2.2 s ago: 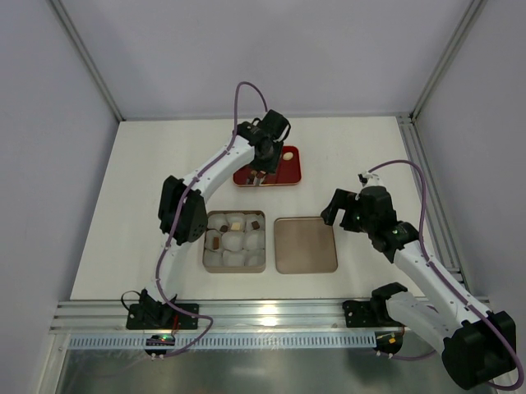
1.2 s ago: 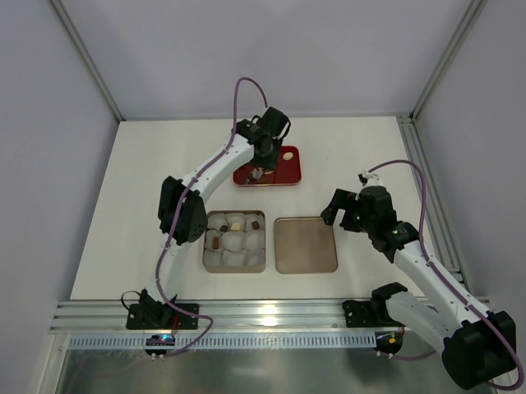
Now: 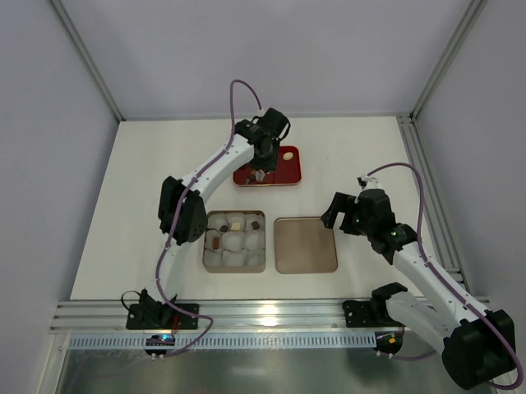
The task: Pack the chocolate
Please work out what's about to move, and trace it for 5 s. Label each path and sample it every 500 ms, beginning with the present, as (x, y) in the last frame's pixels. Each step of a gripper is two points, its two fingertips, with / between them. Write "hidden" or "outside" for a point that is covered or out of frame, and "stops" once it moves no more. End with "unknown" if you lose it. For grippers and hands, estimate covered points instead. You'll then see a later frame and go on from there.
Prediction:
metal tongs: (263, 166) (264, 168) (262, 168) (260, 168) (259, 167) (260, 169) (260, 168) (259, 165) (253, 169) (246, 174) (239, 181)
robot's left gripper: (260, 170)/(270, 171) (261, 172)/(269, 173) (257, 177)/(265, 179) (254, 175)/(263, 176) (254, 173)/(264, 175) (255, 175)/(264, 177) (255, 175)/(263, 177) (256, 171)/(262, 173) (255, 171)/(262, 173) (249, 173)/(256, 174) (237, 187)/(244, 188)

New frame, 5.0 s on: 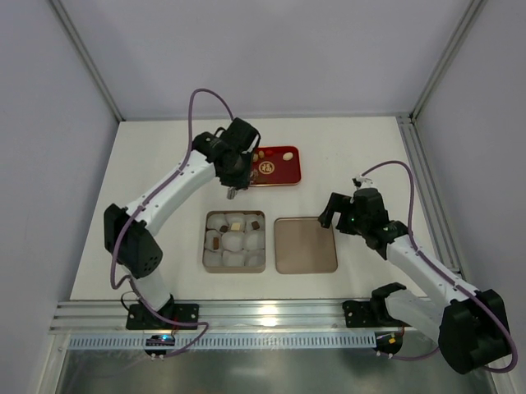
metal tongs: (240, 179) (231, 204) (222, 228) (215, 246) (215, 250) (215, 252) (216, 251) (217, 251) (219, 243) (223, 231) (242, 174)
caramel-coloured square chocolate: hidden hidden hidden (234, 231) (232, 238) (232, 240) (233, 241) stops
robot's left gripper: (237, 186)/(245, 187) (220, 206)/(228, 207) (210, 239)/(217, 240) (209, 252)/(217, 253) (208, 257)/(216, 258) (209, 257)/(217, 258) (210, 256)/(219, 257) (210, 256)/(220, 258) (209, 248)/(220, 249) (213, 237)/(224, 238) (236, 178)/(247, 179)

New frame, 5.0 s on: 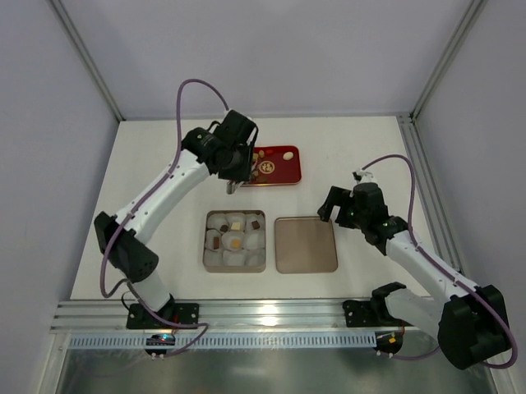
metal tongs: (242, 175) (244, 161) (239, 162) (239, 163) (240, 166) stops
robot's left gripper: (236, 178)/(247, 179) (238, 166)/(248, 168) (232, 167)/(242, 169) (232, 170)/(241, 171) (232, 172)/(242, 174) stops

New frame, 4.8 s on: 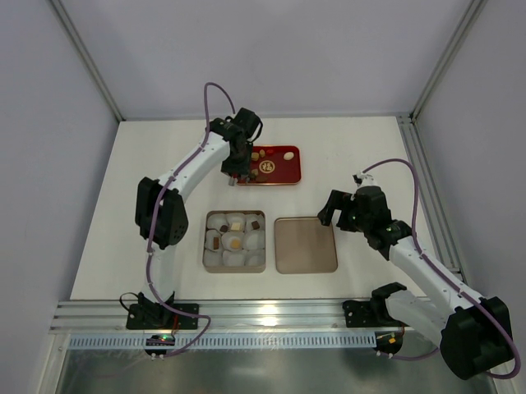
metal tongs: (238, 168) (238, 168) (237, 165) (234, 166) (229, 188) (230, 212) (231, 238) (233, 250) (234, 252) (235, 249) (236, 245)
dark brown chocolate: hidden hidden hidden hidden (242, 186) (247, 201) (251, 226) (252, 238) (253, 240) stops
robot's left gripper: (232, 176)/(241, 177) (233, 176)/(240, 177) (233, 175)/(240, 176) (231, 173)/(239, 174) (223, 190)/(231, 191) (224, 218)/(231, 220) (224, 247)/(232, 249) (226, 254)/(233, 256) (228, 256)/(236, 258) (227, 254)/(238, 257) (228, 249)/(239, 252)

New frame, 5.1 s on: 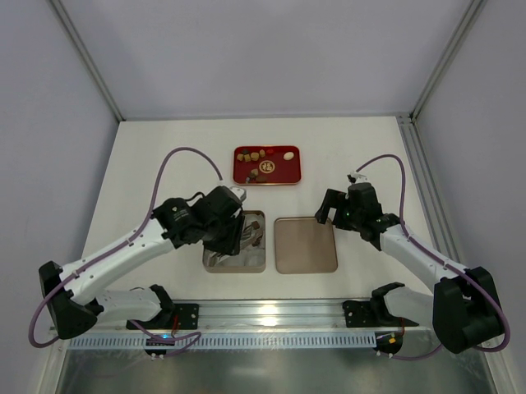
metal tongs: (236, 245) (237, 204) (243, 166) (249, 157) (251, 155) (250, 157) stops
robot's left gripper: (228, 248)/(238, 251) (227, 210)/(240, 212) (234, 167)/(245, 168) (244, 161)/(254, 164) (244, 160)/(254, 162) (243, 162)/(252, 164) (244, 163)/(254, 165) (245, 164)/(254, 166) (246, 165)/(253, 167) (245, 165)/(252, 167) (244, 161)/(251, 163)

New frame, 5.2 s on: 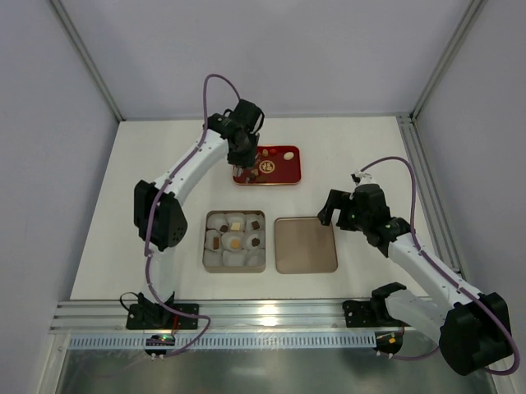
metal tongs: (246, 159) (230, 177) (213, 209) (203, 237) (210, 251) (220, 255) (230, 259) stops
light brown chocolate: hidden (242, 168) (228, 196) (223, 224) (236, 242) (246, 248) (256, 254) (257, 256) stops
robot's left gripper: (243, 166)/(250, 167) (227, 182)/(234, 182) (205, 212)/(213, 213) (193, 243)/(201, 244) (204, 256)/(211, 258) (218, 259)/(225, 262) (223, 263)/(230, 266) stops

